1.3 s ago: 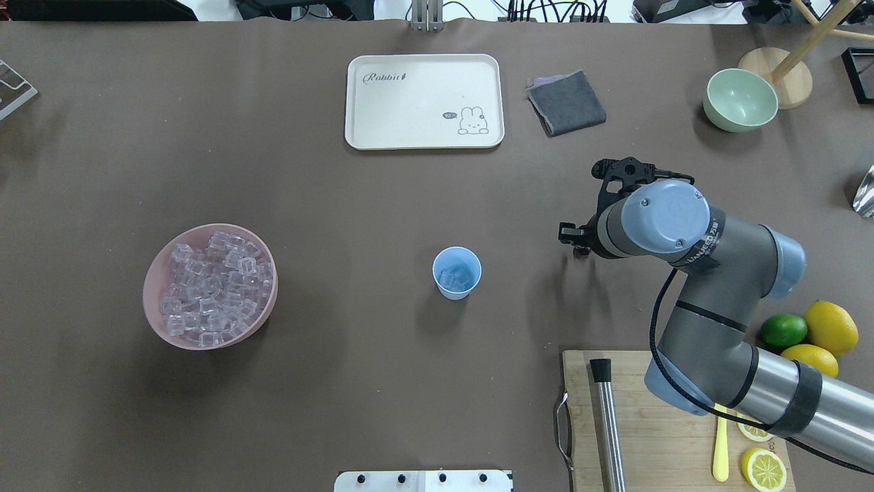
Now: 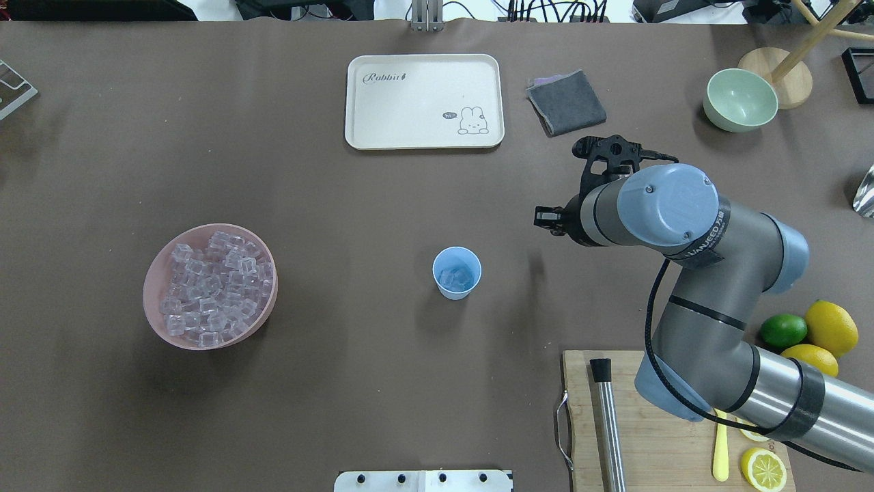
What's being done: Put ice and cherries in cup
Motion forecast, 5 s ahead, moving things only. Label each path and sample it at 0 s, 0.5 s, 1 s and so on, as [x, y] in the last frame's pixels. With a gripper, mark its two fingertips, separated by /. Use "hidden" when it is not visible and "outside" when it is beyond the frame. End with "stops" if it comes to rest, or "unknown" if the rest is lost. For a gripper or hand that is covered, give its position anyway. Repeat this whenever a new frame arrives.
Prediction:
robot's right gripper: [556, 228]/[556, 228] [492, 237]/[492, 237] [460, 266]/[462, 266] [443, 276]/[470, 276] [453, 273]/[507, 274] [502, 226]/[557, 228] [636, 171]/[688, 165] [830, 174]/outside outside outside outside

